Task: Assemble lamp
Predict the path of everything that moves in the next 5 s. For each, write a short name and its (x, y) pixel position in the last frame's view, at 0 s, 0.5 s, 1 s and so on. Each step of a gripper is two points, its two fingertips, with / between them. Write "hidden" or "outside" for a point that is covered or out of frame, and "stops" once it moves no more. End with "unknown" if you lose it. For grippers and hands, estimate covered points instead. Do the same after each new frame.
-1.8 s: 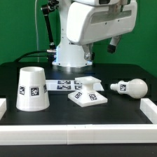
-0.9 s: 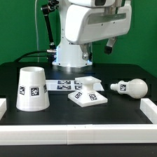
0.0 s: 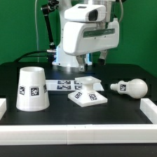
white square lamp base: (88, 93) (88, 93) (88, 93) (88, 93) (89, 93) (94, 98) (112, 109) (128, 118) (131, 118) stops
gripper: (85, 70)/(100, 66) (79, 78)/(97, 73) (78, 83)/(96, 78) (78, 85)/(95, 80) (80, 84)/(94, 80) (85, 89)/(100, 85) (99, 96)/(118, 94) (116, 106)/(139, 104) (121, 105)/(144, 103) (117, 106)/(148, 103) (118, 91)/(146, 88)

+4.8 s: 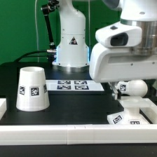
gripper: (120, 99)/(150, 96) (121, 79)/(146, 76) (127, 79)/(151, 75) (144, 77)/outside (147, 78)/outside (148, 82)/(153, 77) (147, 81)/(152, 76) (139, 81)/(146, 75) (136, 81)/(144, 74) (136, 87)/(144, 79) (133, 92)/(141, 83)

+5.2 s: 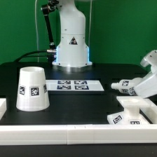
white light bulb: (132, 87) (132, 86) (128, 74) (122, 67) (111, 54) (109, 48) (108, 47) (112, 54) (113, 57) (116, 57) (120, 58)
gripper: (132, 92)/(140, 84) (132, 91)/(139, 84) (128, 80)/(136, 73) (121, 71)/(131, 64) (108, 56)/(119, 50) (106, 54)/(117, 49) (100, 46)/(112, 43) (107, 56)/(123, 50) (101, 60)/(118, 54) (110, 57)/(129, 50) (106, 59)/(127, 53)

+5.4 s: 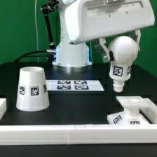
white square lamp base: (132, 118) (132, 118) (132, 118) (132, 118) (132, 118) (131, 118) (130, 117) (126, 117) (119, 117) stops
white light bulb: (122, 60) (129, 60) (132, 64) (136, 67) (138, 69) (137, 73) (135, 77) (133, 78) (128, 79) stops
gripper: (111, 60)/(132, 54) (116, 59)/(137, 54) (120, 59)/(141, 54) (125, 66)/(146, 61) (127, 67)/(148, 62) (126, 71)/(147, 65) (125, 76)/(146, 70) (122, 76)/(143, 73) (116, 75)/(138, 74) (113, 72)/(139, 71) (112, 59)/(138, 59)

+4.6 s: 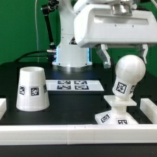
white square lamp base: (119, 117) (119, 117) (119, 117) (121, 117) (121, 118) (122, 118) (123, 118) (123, 118) (122, 118) (117, 118) (113, 118)
white light bulb: (128, 79) (128, 79) (128, 79) (130, 79) (131, 79) (131, 79) (132, 79) (132, 79) (131, 80) (126, 79) (122, 80)
gripper: (112, 68)/(138, 67) (112, 60)/(138, 59) (113, 63)/(139, 60) (114, 67)/(139, 60) (118, 67)/(142, 58) (110, 67)/(135, 58) (111, 65)/(138, 60) (114, 69)/(142, 63) (116, 74)/(143, 69) (114, 75)/(136, 70) (112, 76)/(131, 70)

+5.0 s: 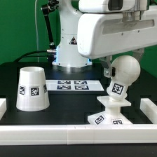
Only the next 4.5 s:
white square lamp base: (113, 118) (116, 117) (121, 117) (126, 117) (129, 117) stops
white light bulb: (122, 80) (124, 80) (128, 80) (132, 80) (134, 80) stops
gripper: (112, 76)/(131, 70) (111, 75)/(135, 71) (118, 75)/(147, 71) (120, 73)/(149, 72) (127, 71)/(152, 73) (129, 70)/(150, 73) (120, 71)/(153, 71) (118, 72)/(152, 70) (119, 75)/(147, 68) (122, 76)/(139, 68)

